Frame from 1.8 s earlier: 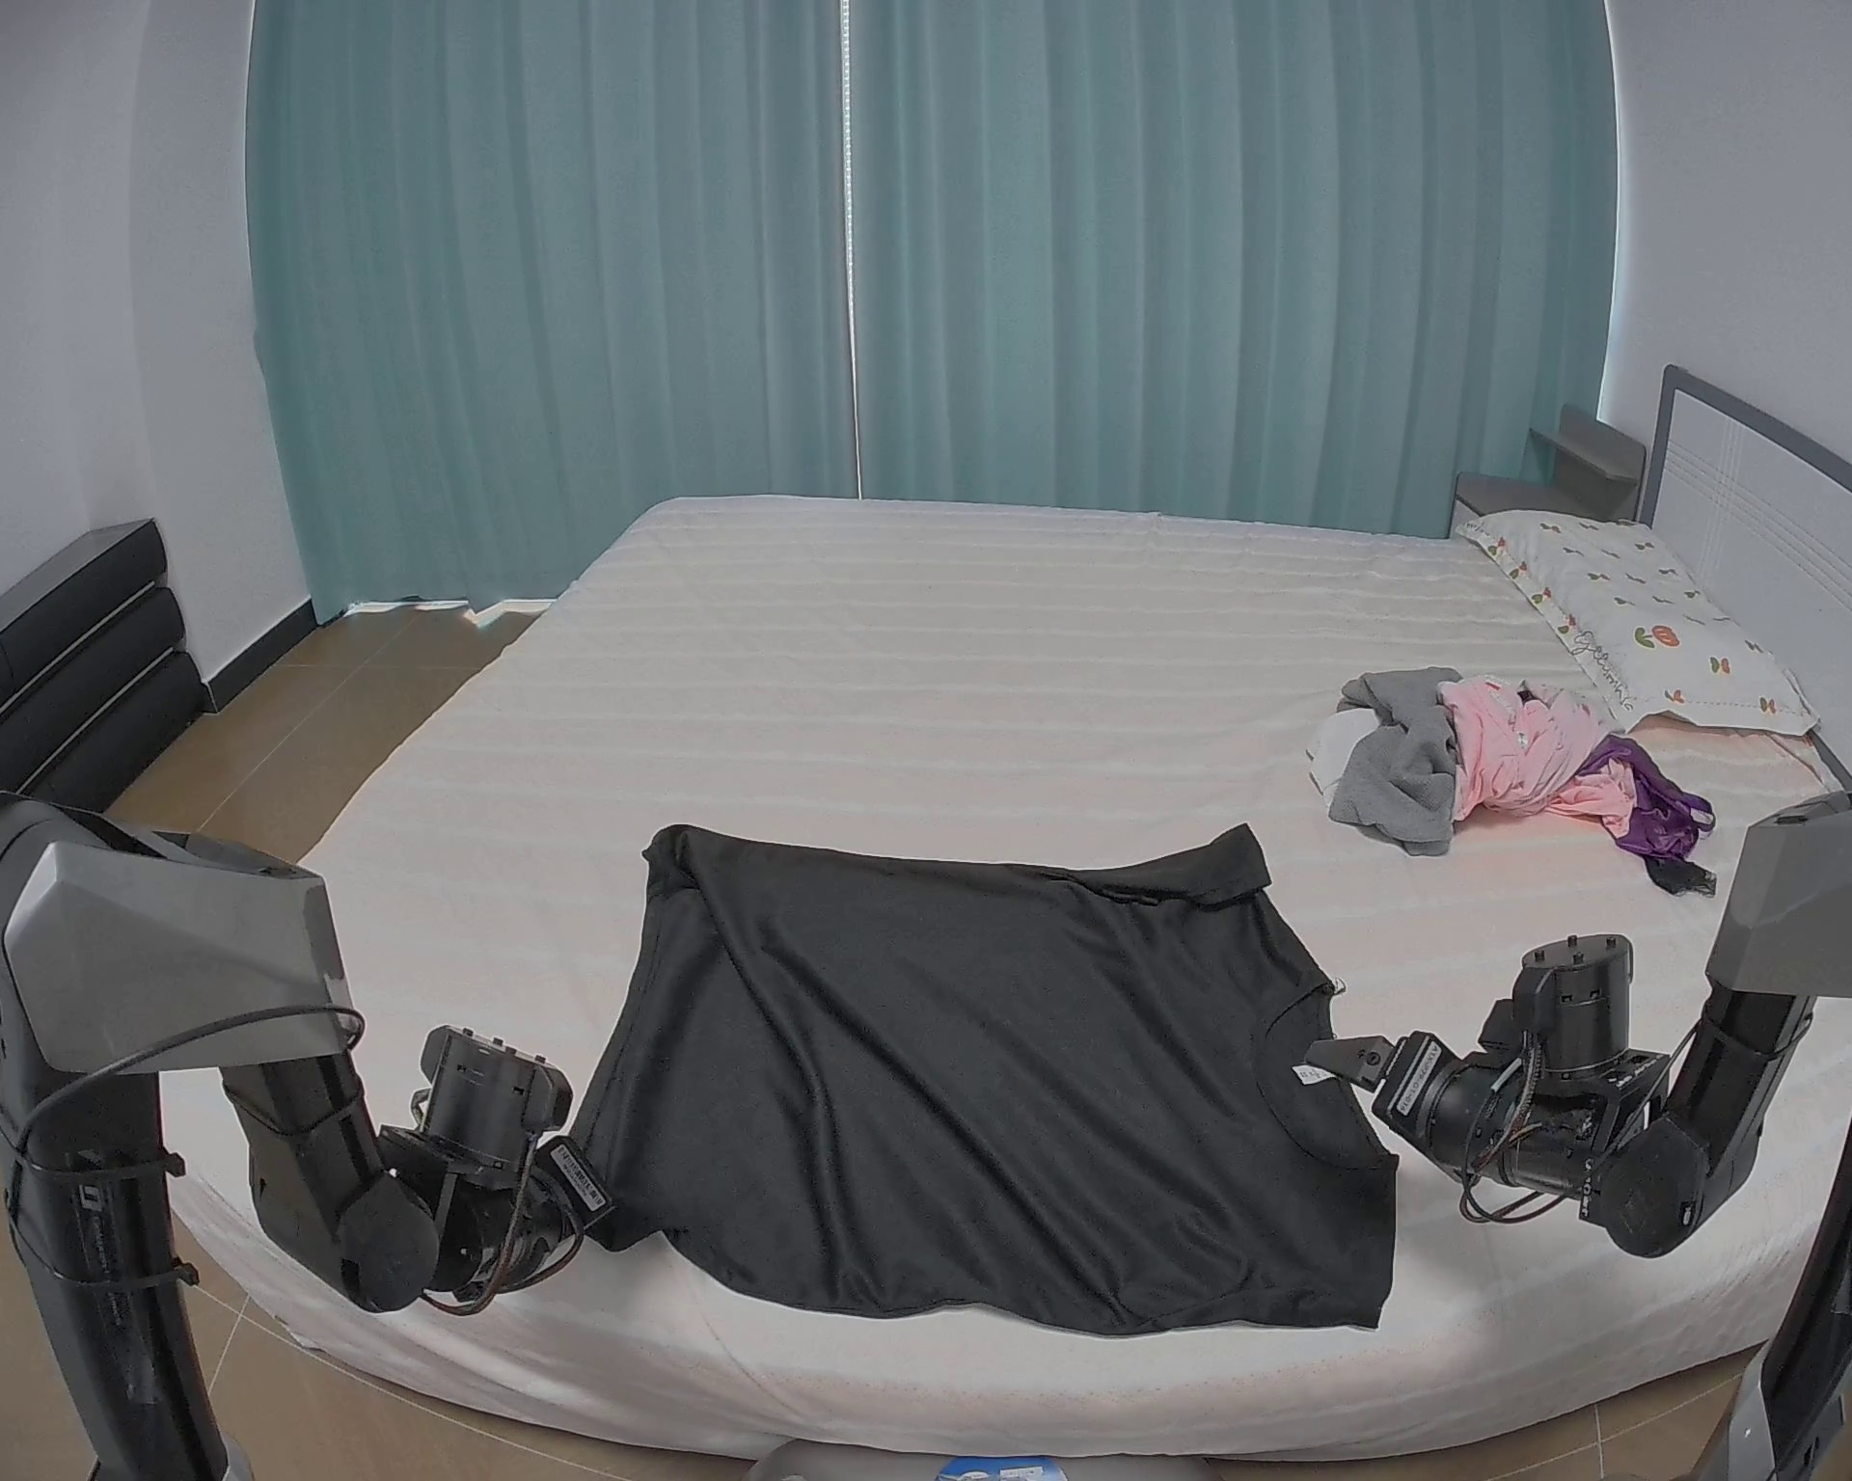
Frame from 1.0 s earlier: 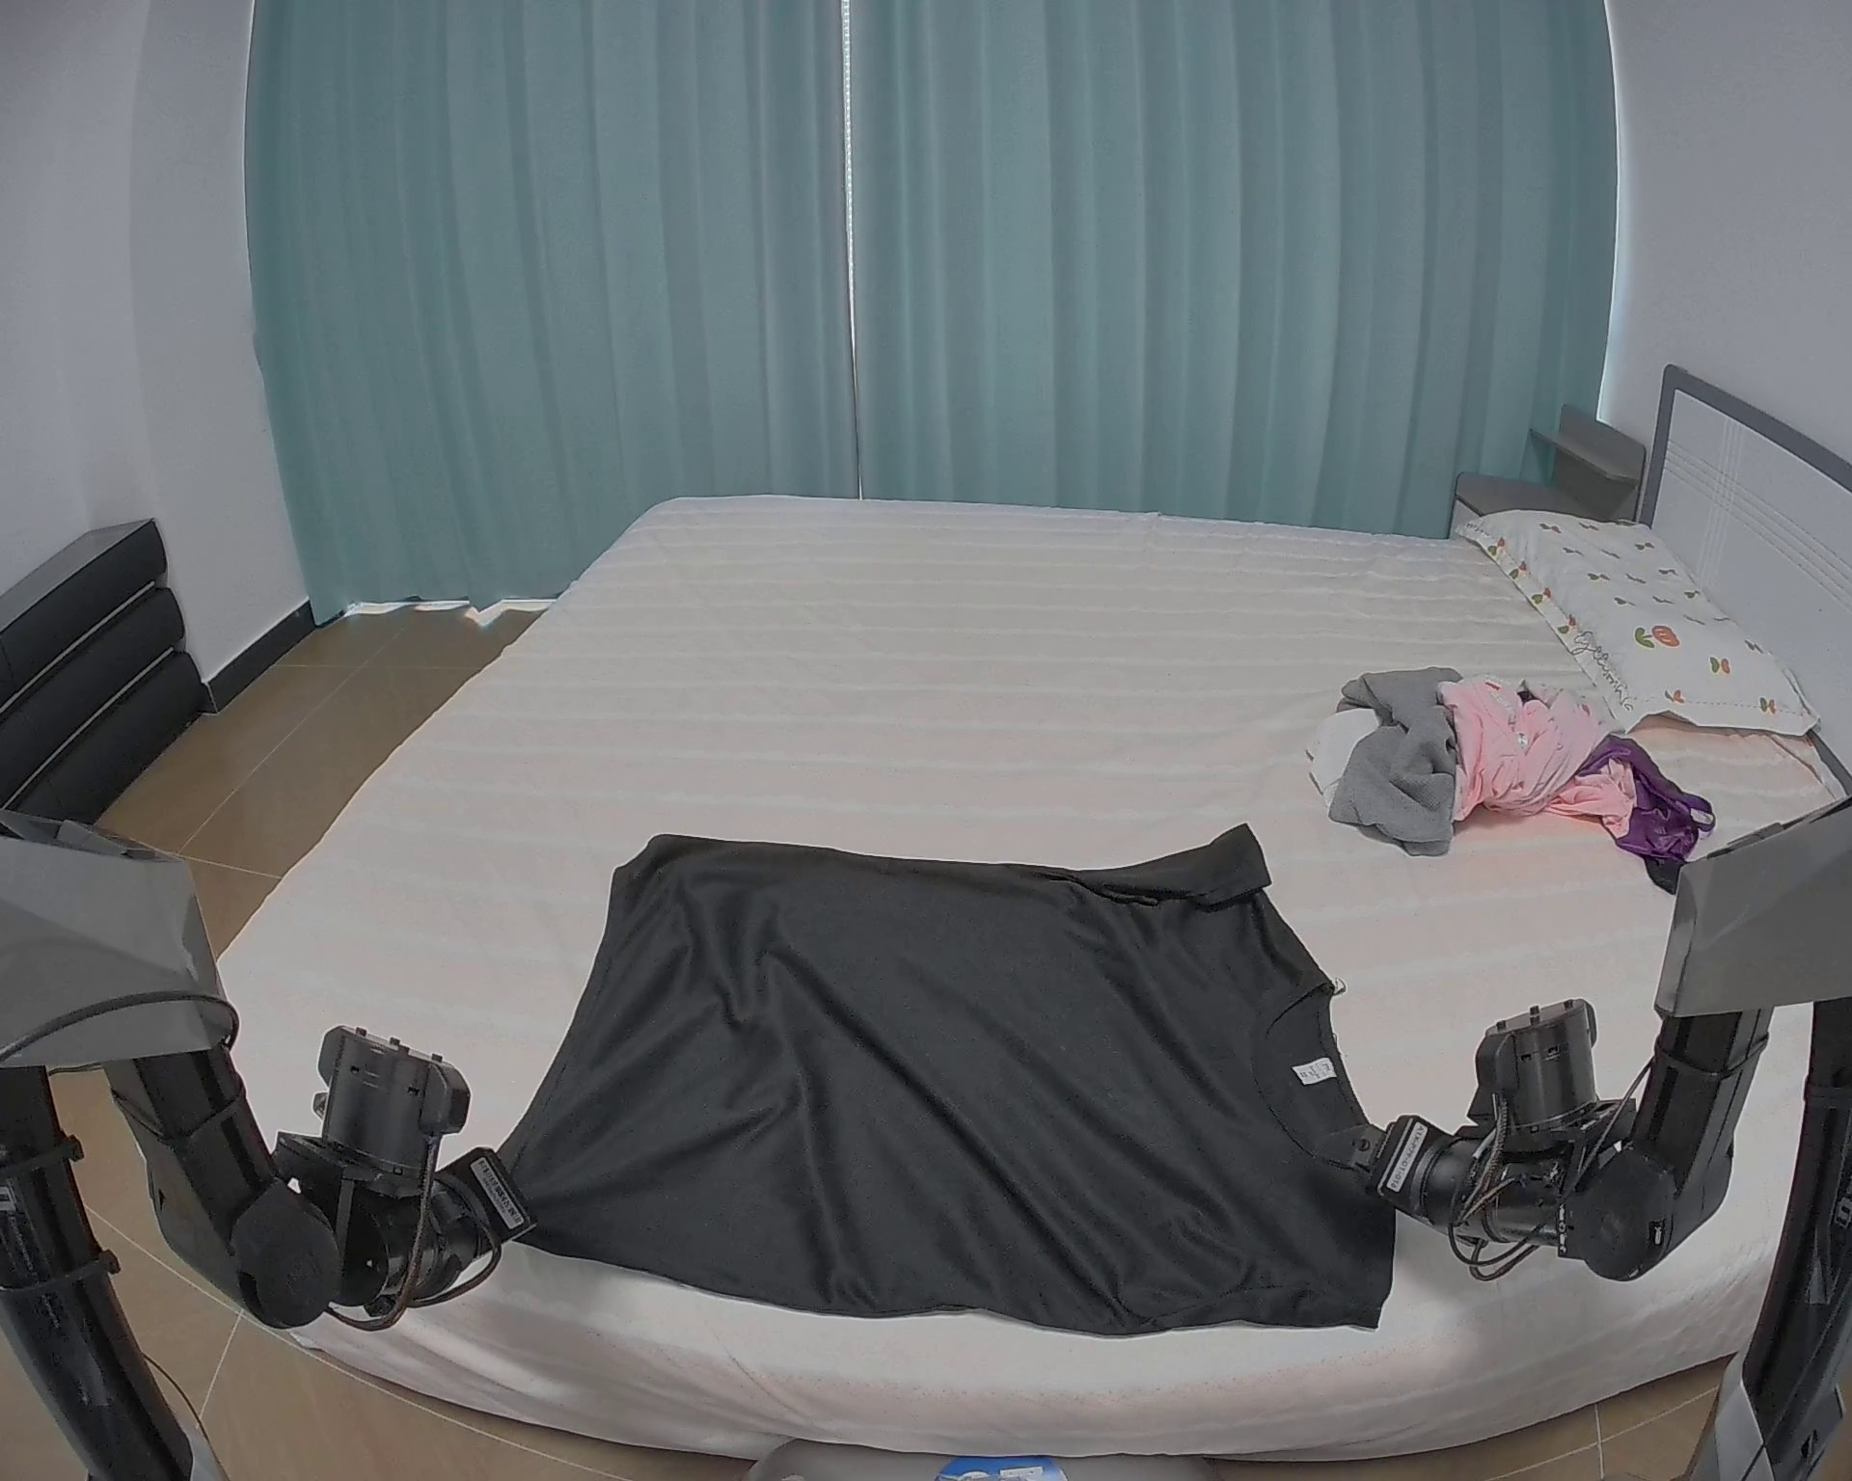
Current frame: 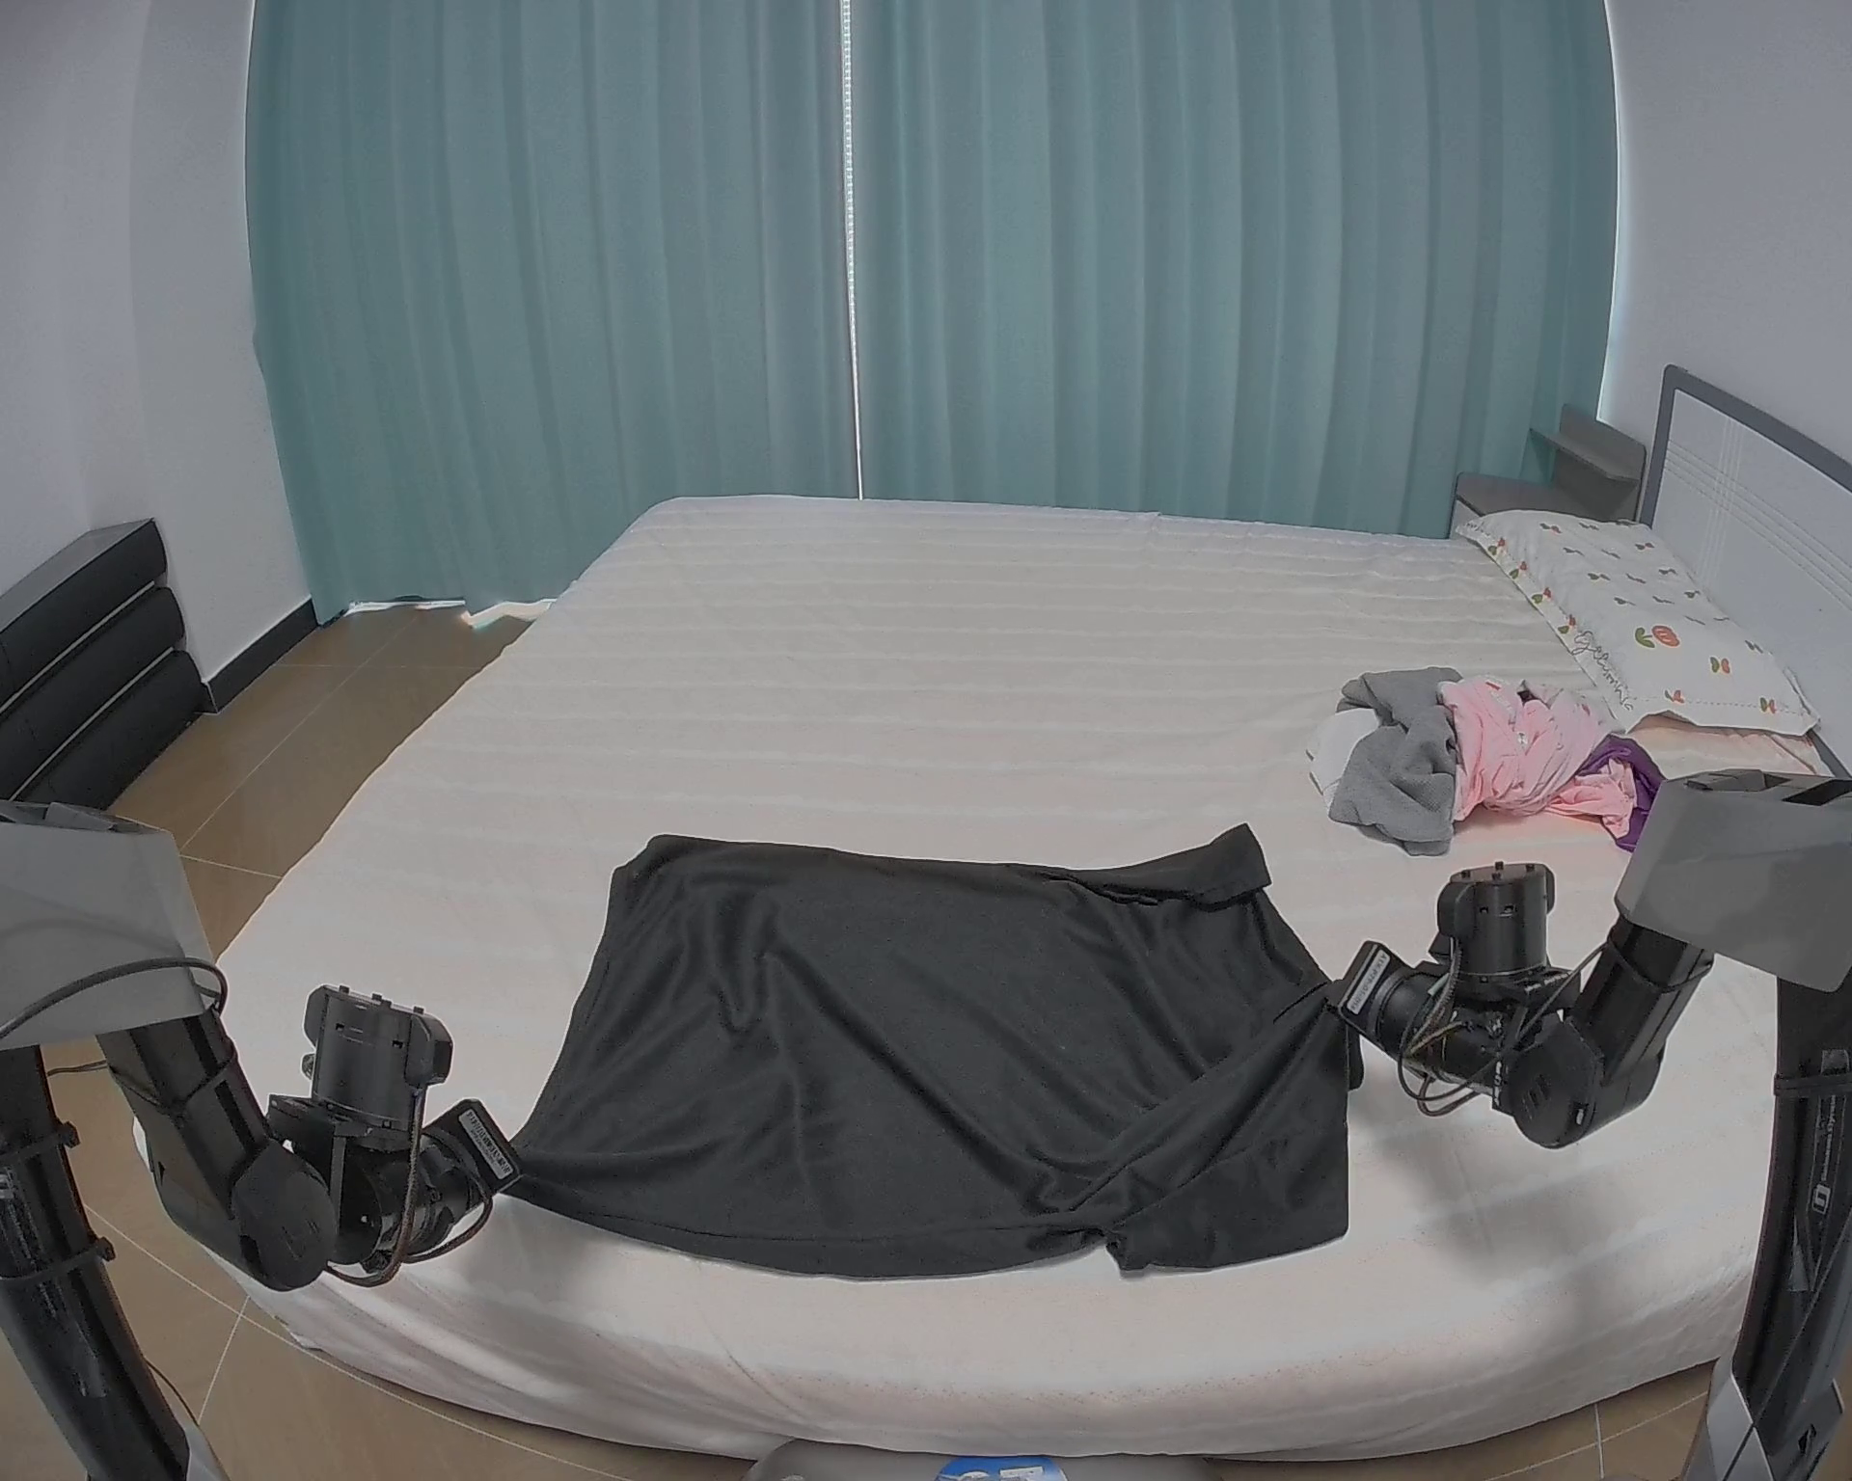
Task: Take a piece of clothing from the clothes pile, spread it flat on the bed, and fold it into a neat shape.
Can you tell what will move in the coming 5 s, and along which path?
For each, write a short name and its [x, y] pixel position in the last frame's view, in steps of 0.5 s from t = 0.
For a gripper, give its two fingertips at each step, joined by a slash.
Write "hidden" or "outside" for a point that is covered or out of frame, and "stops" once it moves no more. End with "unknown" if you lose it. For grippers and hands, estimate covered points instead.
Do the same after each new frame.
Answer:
black T-shirt: [952, 1059] [946, 1053] [946, 1053] [946, 1053] [946, 1053] [949, 1056] [955, 1073] [961, 1098] [961, 1117] [970, 1129] [972, 1131]
robot's left gripper: [476, 1165]/[483, 1161] [486, 1163]/[492, 1159] [482, 1174]/[488, 1169] [479, 1179]/[485, 1174] [480, 1183]/[486, 1179] [472, 1193]/[478, 1188] [448, 1213]/[454, 1209] [441, 1282]/[449, 1279] [458, 1307]/[466, 1304] [481, 1307]/[488, 1305] [483, 1319]/[491, 1317]
robot's right gripper: [1336, 991]/[1340, 995] [1276, 938]/[1341, 993] [1303, 1018]/[1383, 1082] [1267, 1153]/[1356, 1202] [1289, 1192]/[1307, 1200] [1349, 1194]/[1354, 1197] [1415, 1218]/[1419, 1221] [1446, 1269]/[1451, 1271] [1438, 1300]/[1443, 1301] [1357, 1249]/[1452, 1266] [1380, 1238]/[1434, 1253]

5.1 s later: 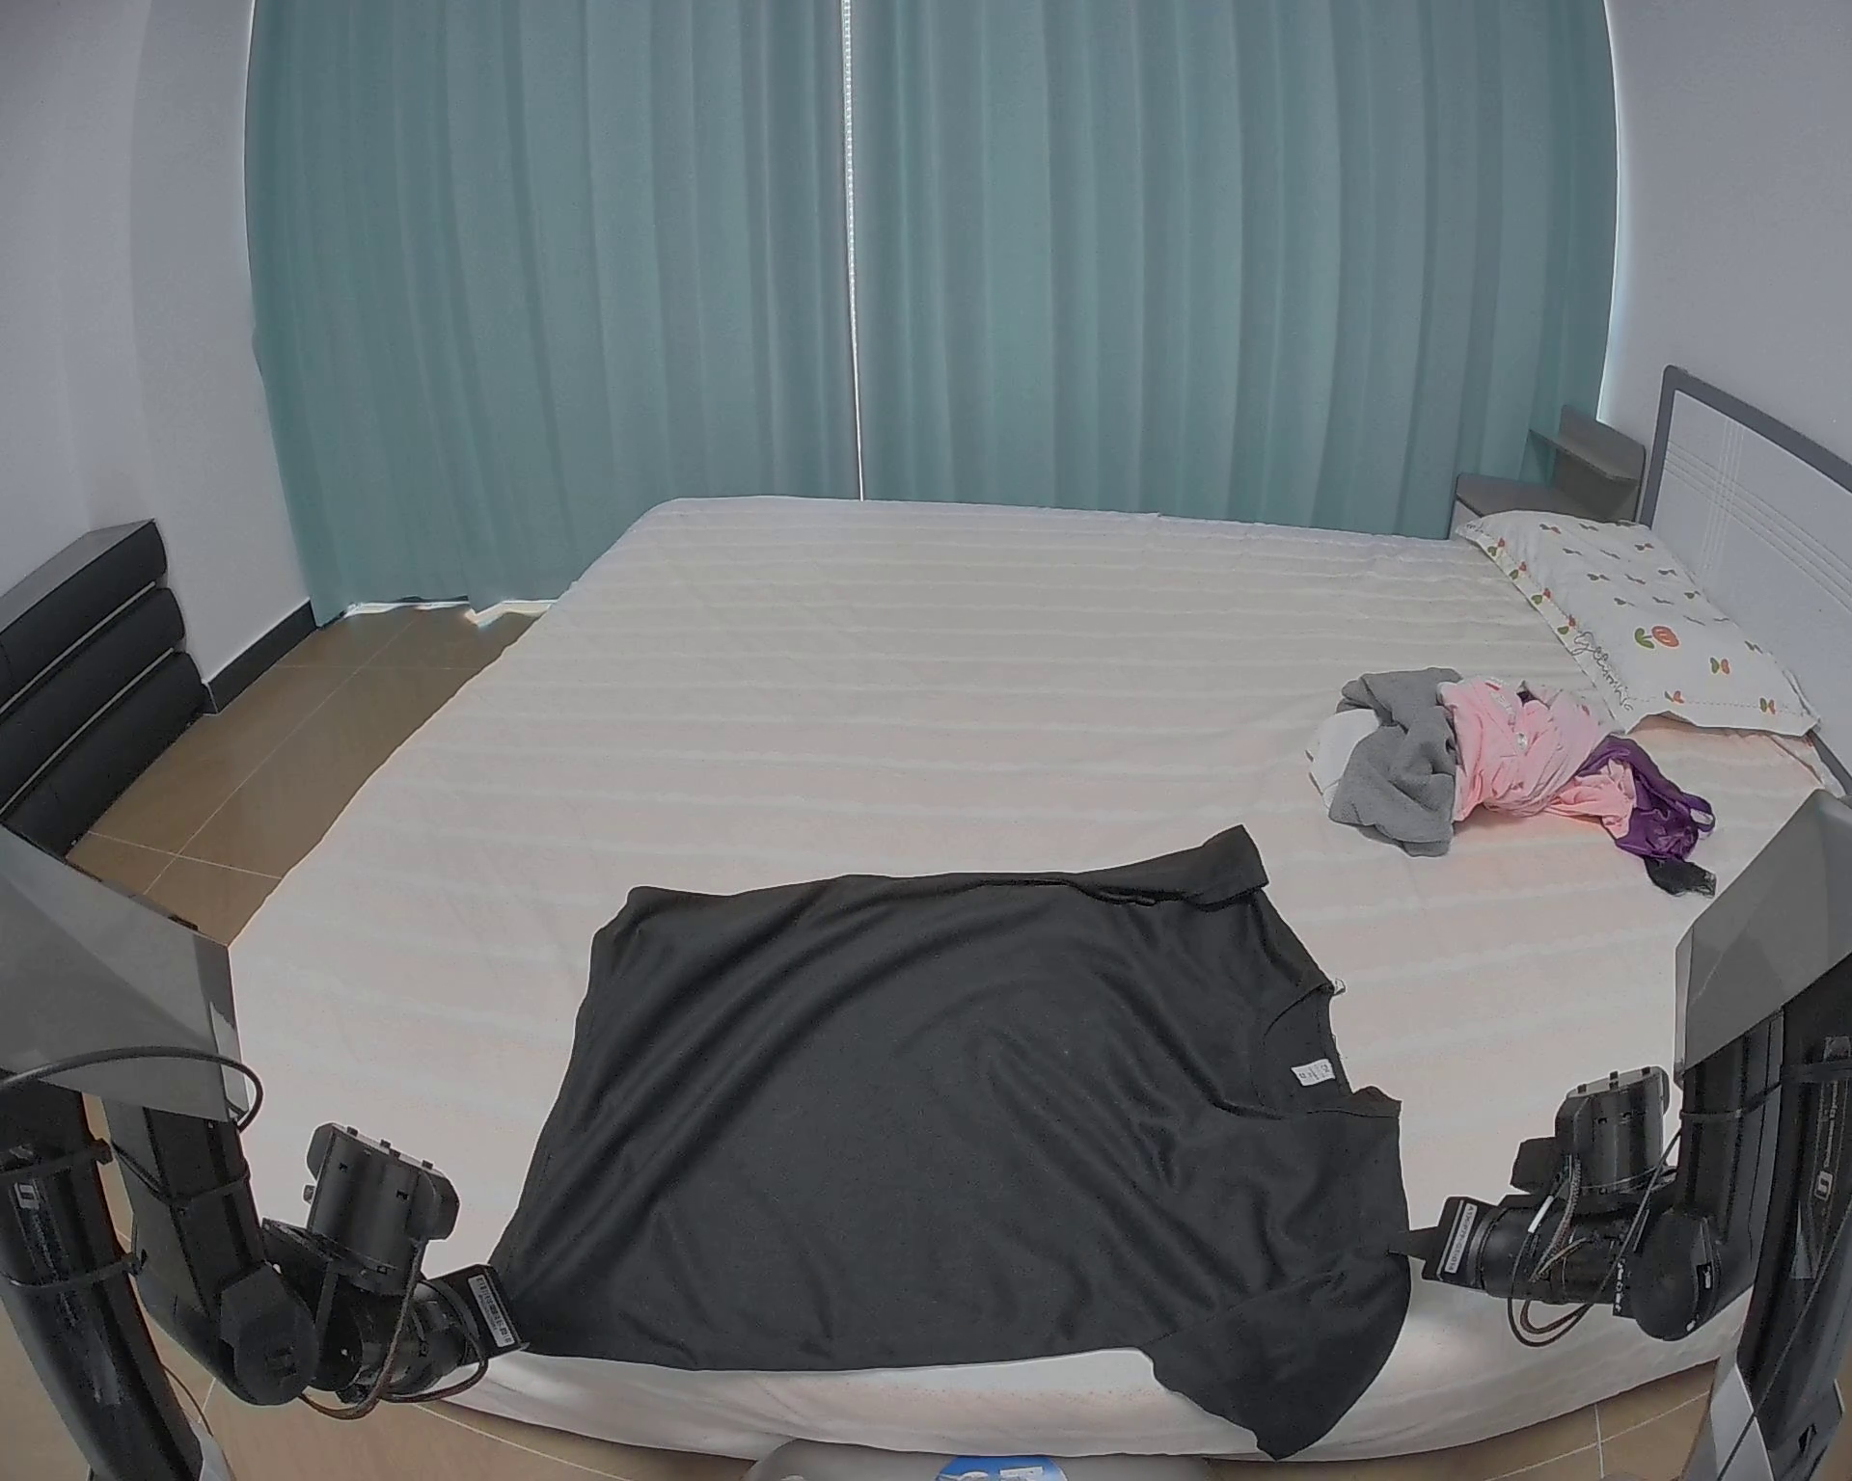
black T-shirt: [972, 1131] [974, 1132] [976, 1133] [978, 1134] [999, 1138] [1021, 1142] [1042, 1145] stops
robot's left gripper: [483, 1321]/[490, 1319] [480, 1331]/[487, 1329] [483, 1333]/[490, 1331] [433, 1322]/[548, 1282] [417, 1275]/[526, 1218] [422, 1273]/[526, 1208] [431, 1257]/[535, 1192] [476, 1144]/[576, 1068] [578, 959]/[676, 878] [646, 905]/[740, 843] [646, 931]/[737, 873]
robot's right gripper: [1397, 1243]/[1417, 1248] [1445, 1264]/[1450, 1265] [1454, 1283]/[1459, 1284] [1412, 1226]/[1501, 1262] [1407, 1188]/[1492, 1233] [1403, 1183]/[1489, 1228] [1401, 1184]/[1487, 1229] [1397, 1169]/[1482, 1215] [1385, 1150]/[1469, 1197] stops

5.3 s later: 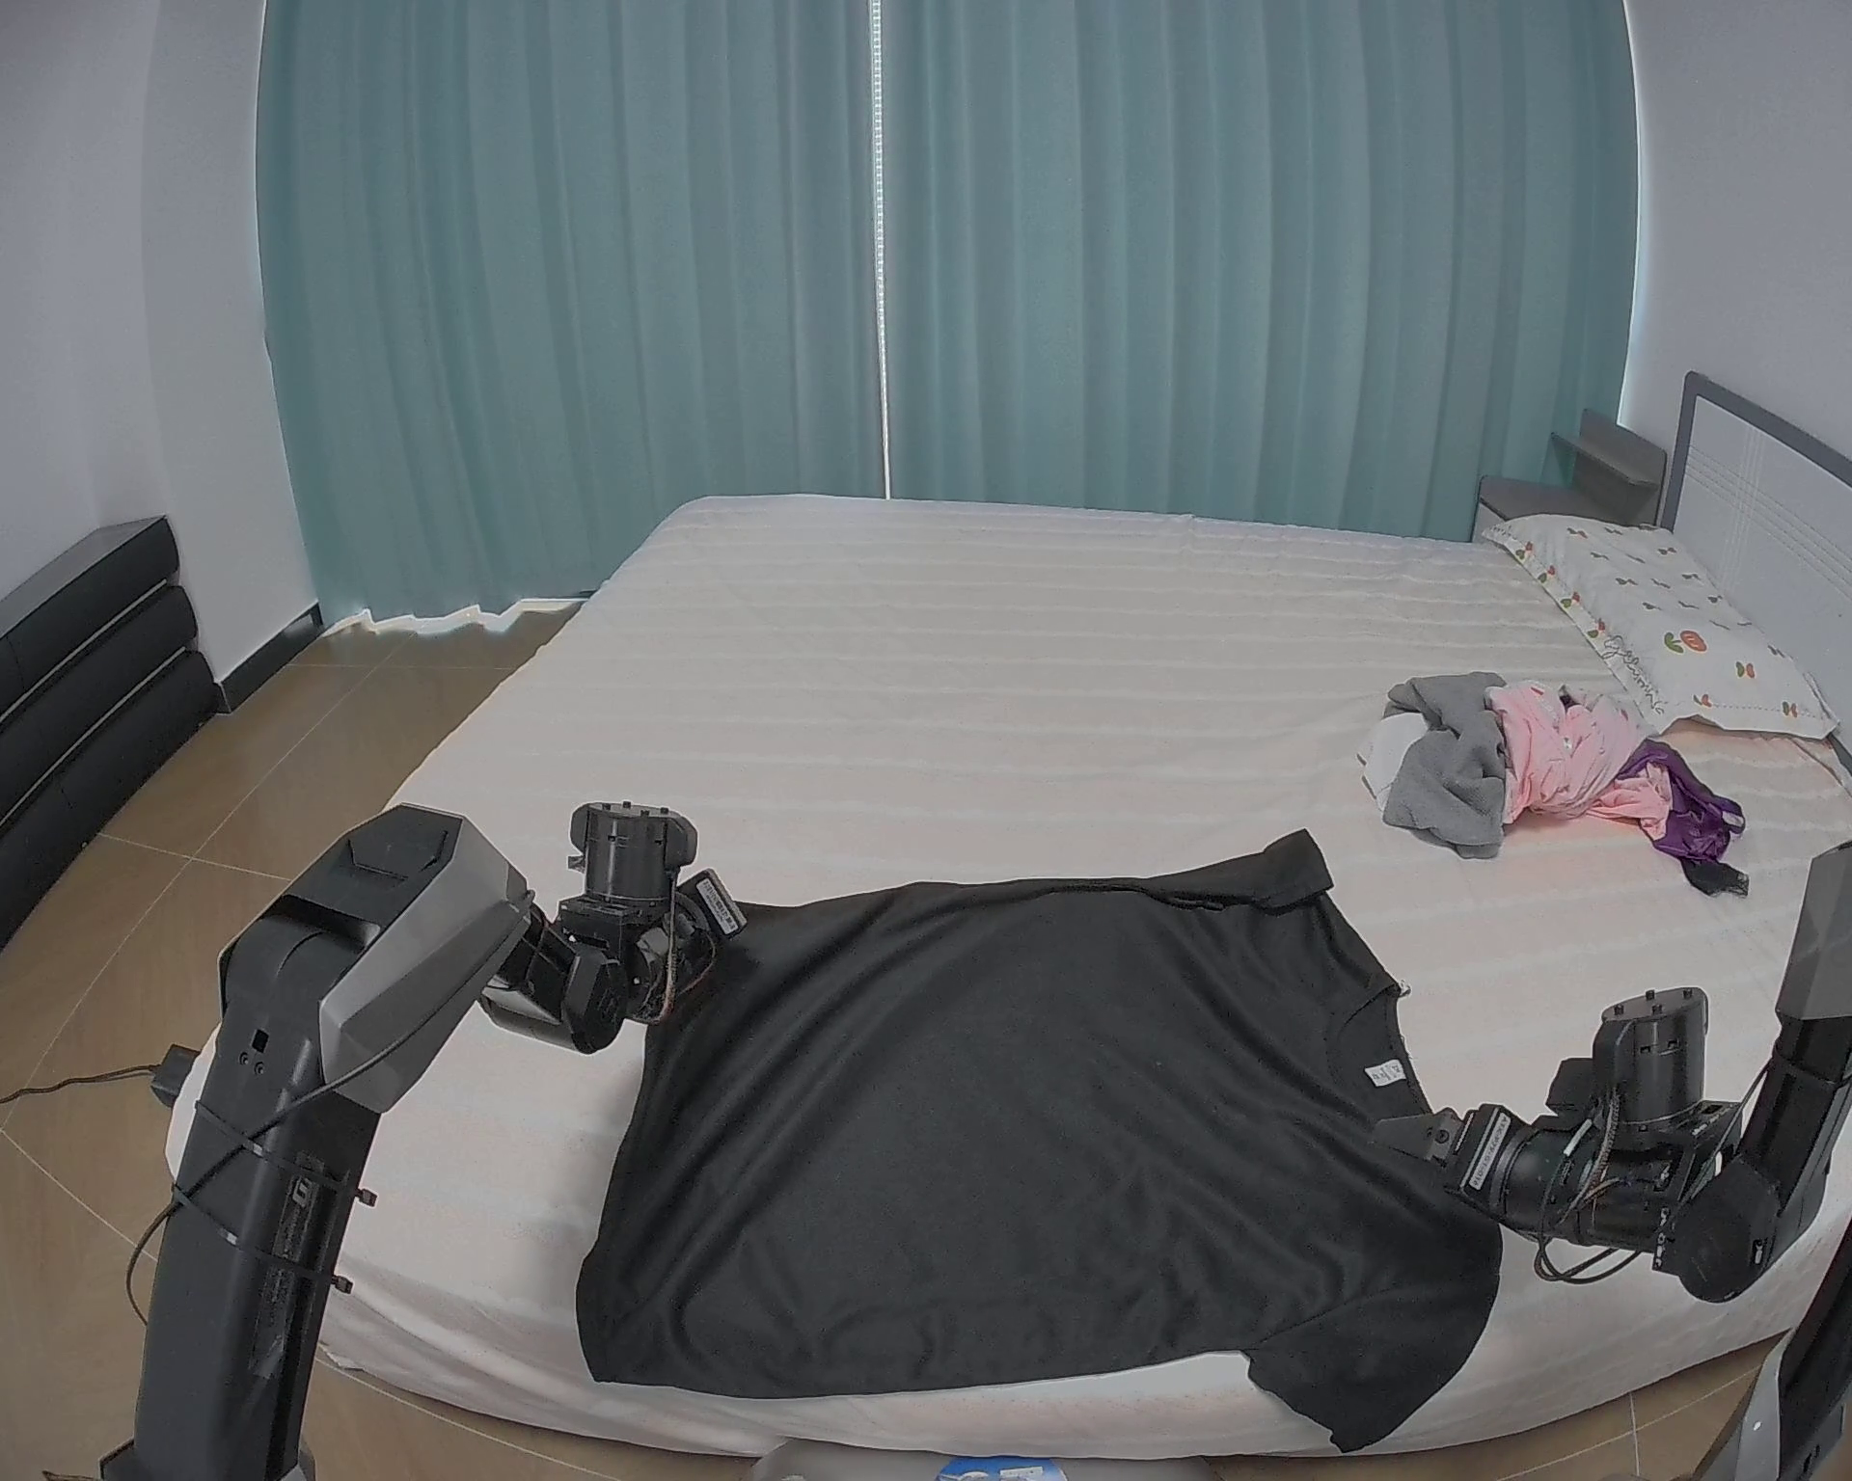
robot's left gripper: [682, 916]/[703, 903] [636, 844]/[641, 841] [623, 838]/[634, 830] [622, 919]/[708, 860] [674, 898]/[679, 894] [632, 854]/[637, 851] [630, 844]/[635, 840] [632, 848]/[637, 845] [626, 802]/[631, 798] [638, 808]/[647, 800] [623, 896]/[708, 833]
robot's right gripper: [1381, 1133]/[1466, 1186] [1345, 1033]/[1427, 1093] [1291, 921]/[1371, 986] [1296, 917]/[1373, 984] [1296, 899]/[1371, 966] [1287, 854]/[1361, 920] [1283, 854]/[1353, 917] [1313, 901]/[1330, 916] [1367, 842]/[1370, 846] [1380, 818]/[1383, 822] [1367, 852]/[1370, 856]

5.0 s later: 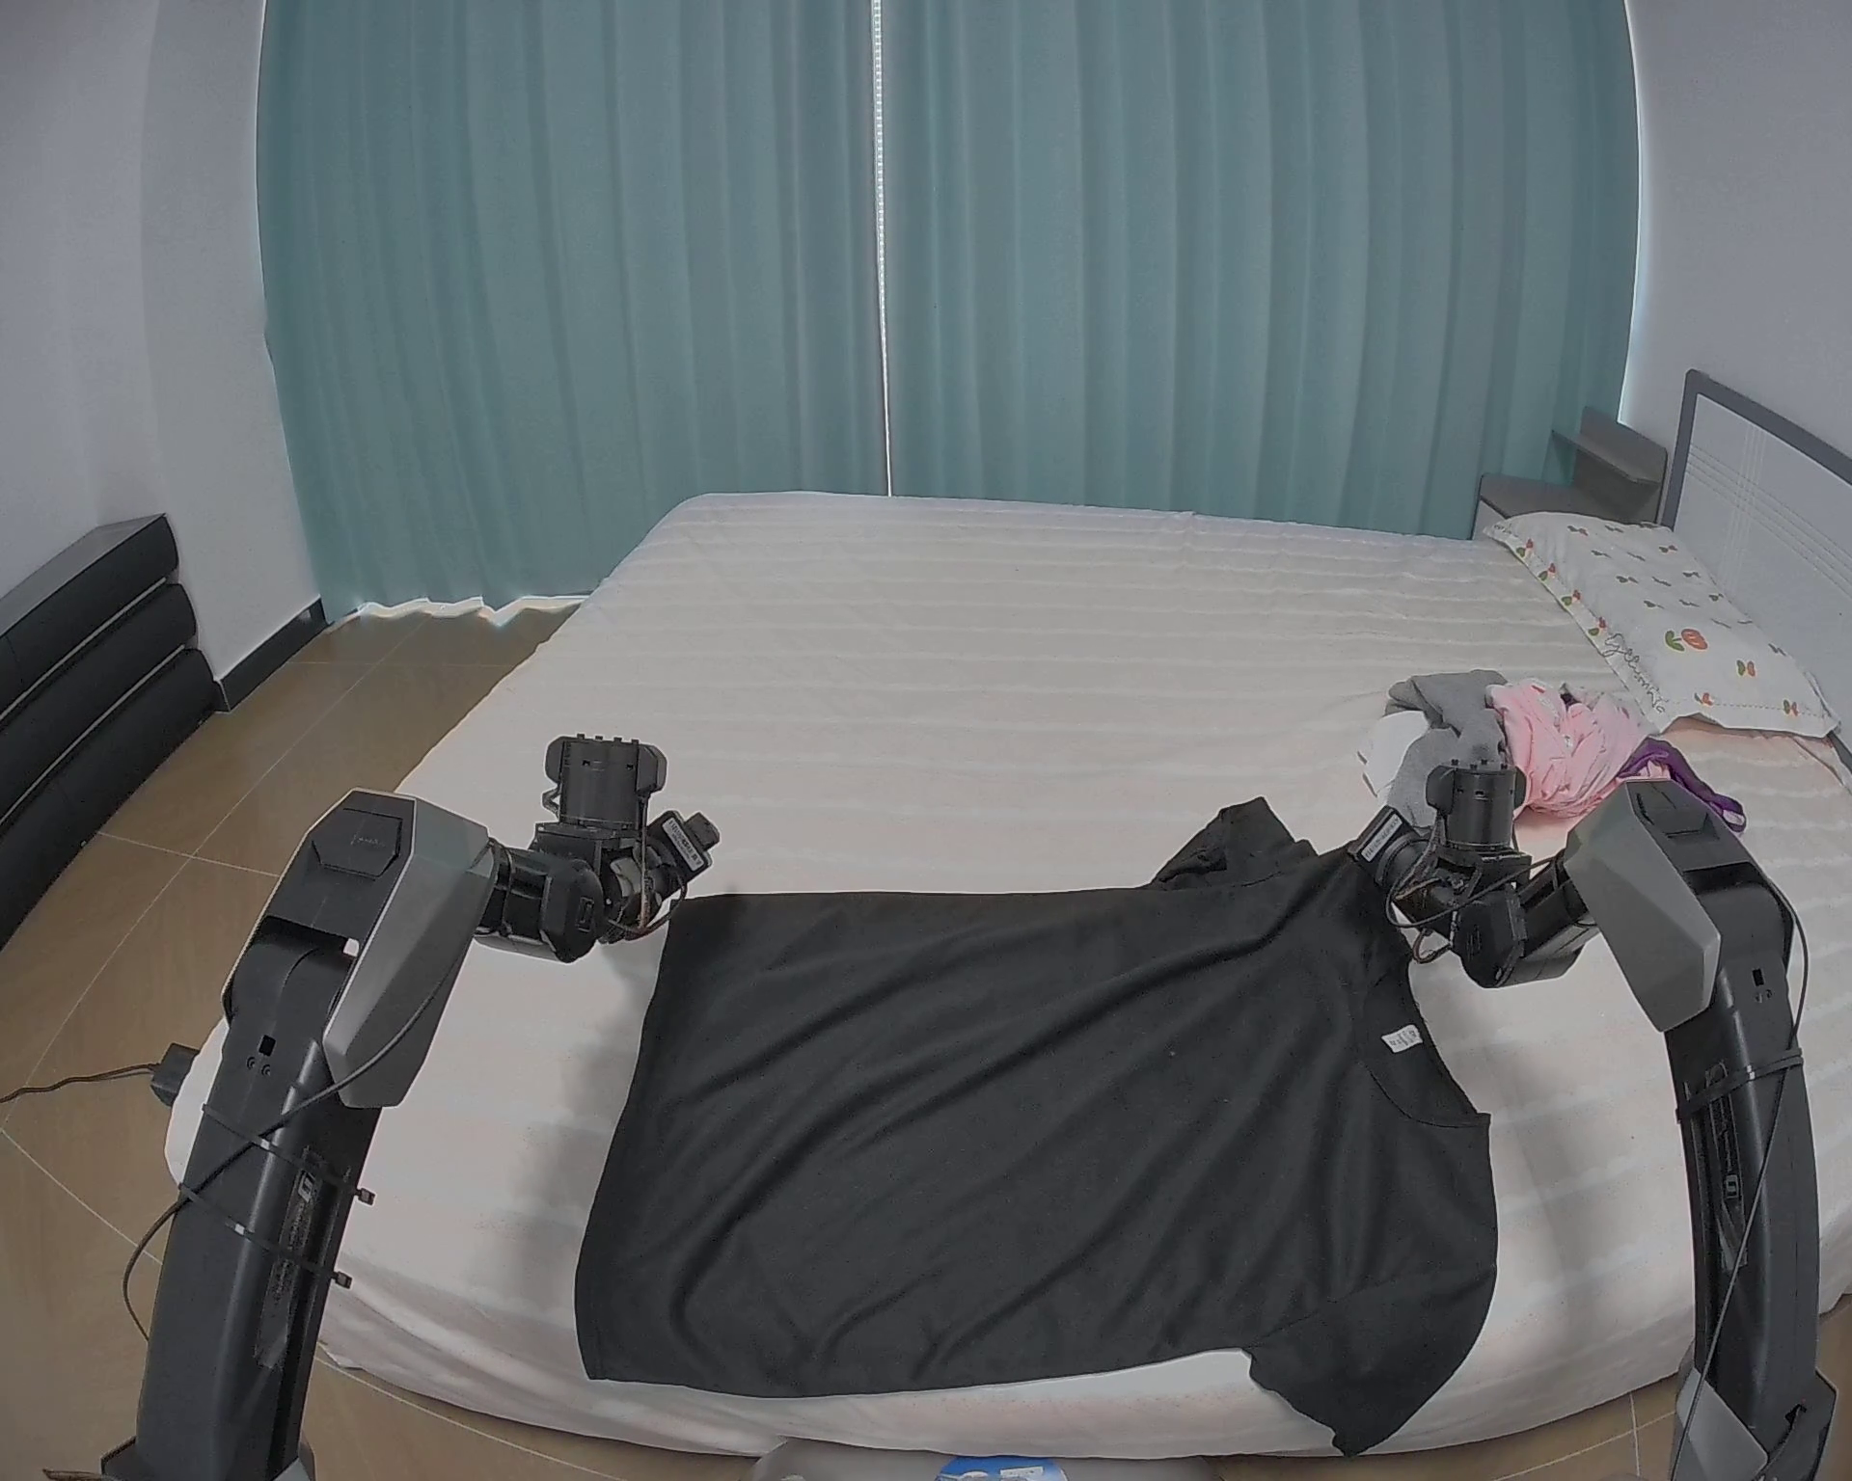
black T-shirt: [1047, 1137] [1047, 1137] [1047, 1137] [1044, 1120] [1038, 1092] [1033, 1064] [1031, 1068] [1033, 1094] stops
robot's left gripper: [623, 896]/[708, 833] [664, 932]/[747, 869] [672, 915]/[728, 872] [659, 848]/[664, 844] [626, 783]/[630, 778] [610, 750]/[614, 746] [628, 804]/[632, 800] [628, 857]/[655, 834] [558, 900]/[638, 826] [533, 1021]/[634, 936] [542, 1112]/[653, 1030]
robot's right gripper: [1367, 852]/[1370, 856] [1361, 863]/[1365, 867] [1358, 867]/[1361, 871] [1364, 844]/[1367, 848] [1379, 786]/[1382, 790] [1382, 745]/[1385, 749] [1351, 809]/[1354, 813] [1332, 842]/[1354, 863] [1347, 828]/[1412, 898] [1372, 936]/[1447, 1009] [1356, 1044]/[1437, 1106]

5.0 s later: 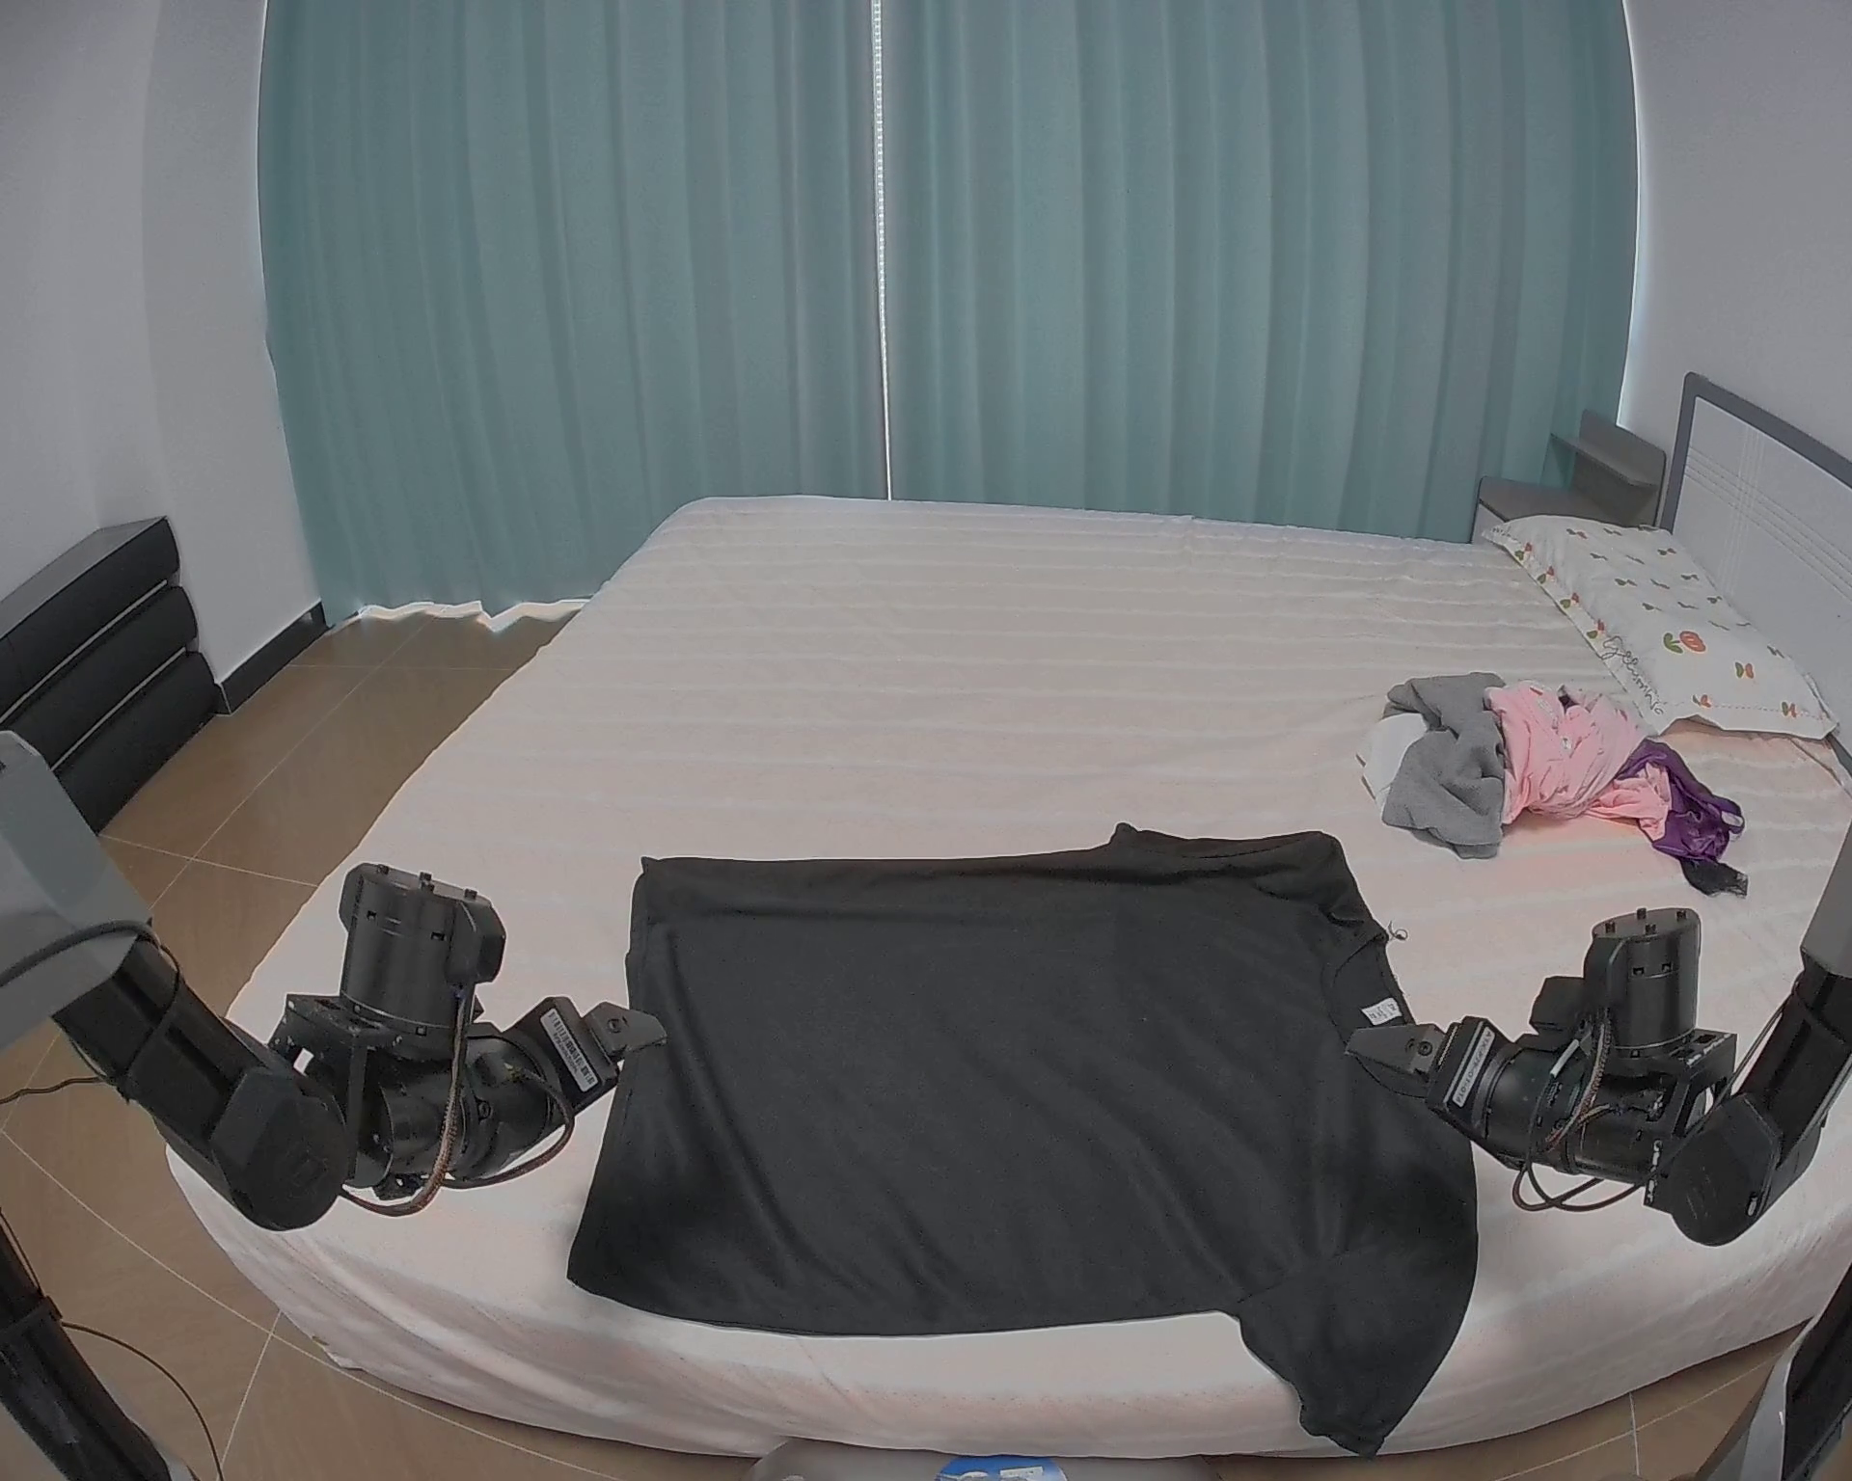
black T-shirt: [1033, 1099] [1027, 1053] [1027, 1036] [971, 1048] [949, 1056] [949, 1056] [984, 1056] [992, 1053] [990, 1021] stops
robot's left gripper: [542, 1112]/[653, 1030] [562, 1158]/[671, 1077] [587, 1152]/[686, 1057] [581, 1159]/[680, 1065] [517, 1196]/[610, 1107] [511, 1191]/[599, 1099] [513, 1217]/[603, 1129] [531, 1236]/[624, 1152] [527, 1205]/[623, 1130] [539, 1184]/[613, 1133] [543, 1186]/[548, 1182]
robot's right gripper: [1356, 1044]/[1437, 1106] [1345, 1077]/[1427, 1136] [1344, 1082]/[1426, 1141] [1341, 1098]/[1423, 1157] [1335, 1116]/[1418, 1175] stops

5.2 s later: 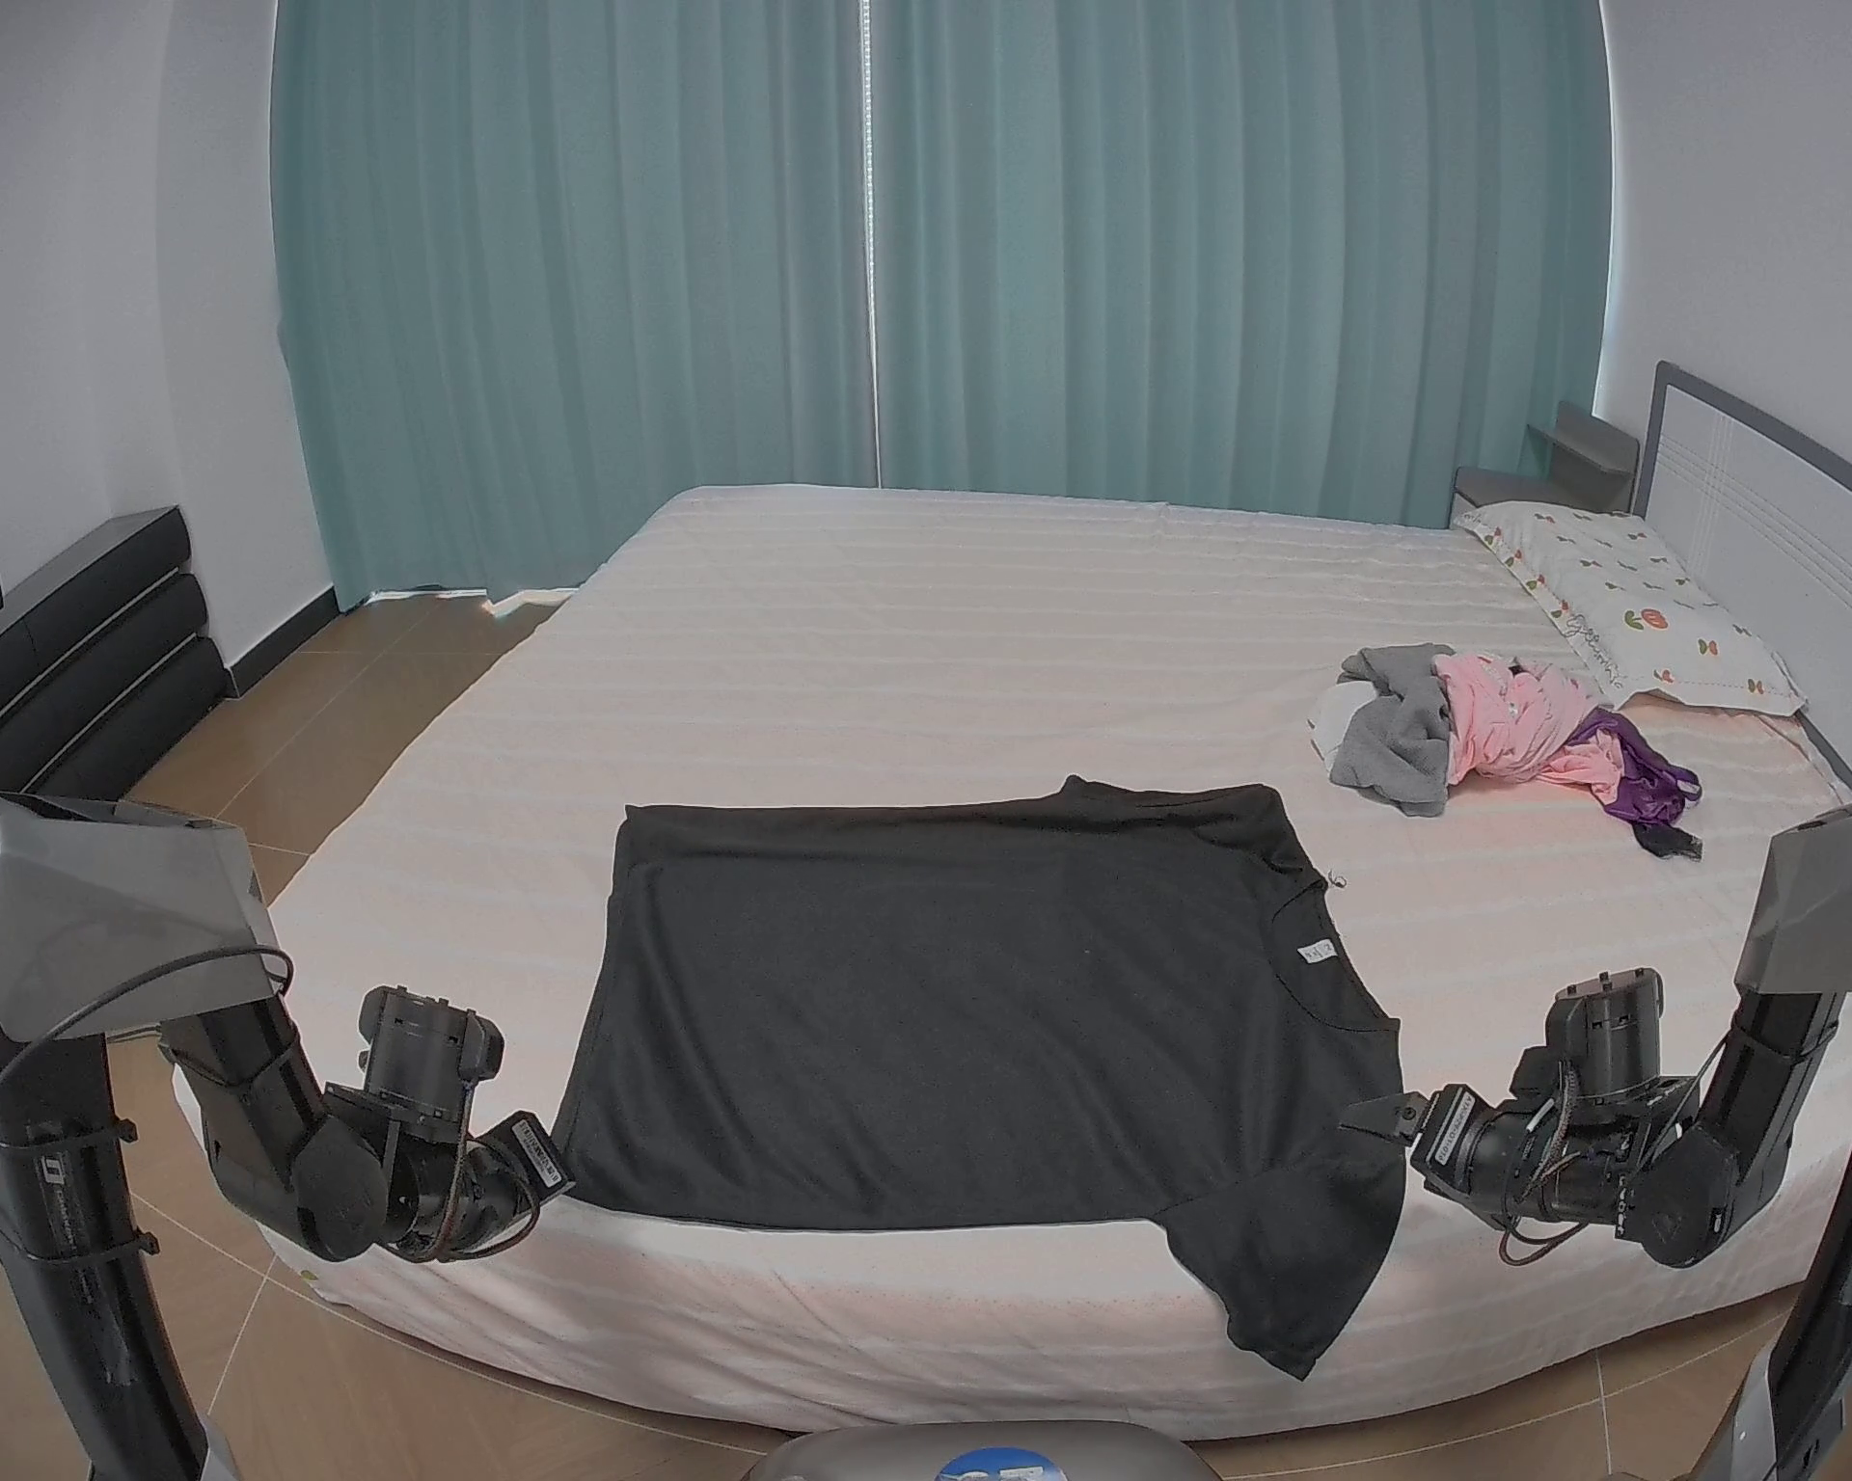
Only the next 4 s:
robot's left gripper: [535, 1185]/[541, 1181] [526, 1183]/[540, 1174] [517, 1187]/[619, 1124] [550, 1191]/[557, 1187] [521, 1197]/[527, 1194] stops
robot's right gripper: [1348, 1119]/[1429, 1180] [1348, 1122]/[1428, 1183] [1345, 1123]/[1426, 1184] [1345, 1117]/[1425, 1178] [1354, 1121]/[1434, 1180] [1374, 1134]/[1455, 1188] [1349, 1117]/[1426, 1178] [1417, 1155]/[1421, 1158] [1439, 1159]/[1443, 1162]

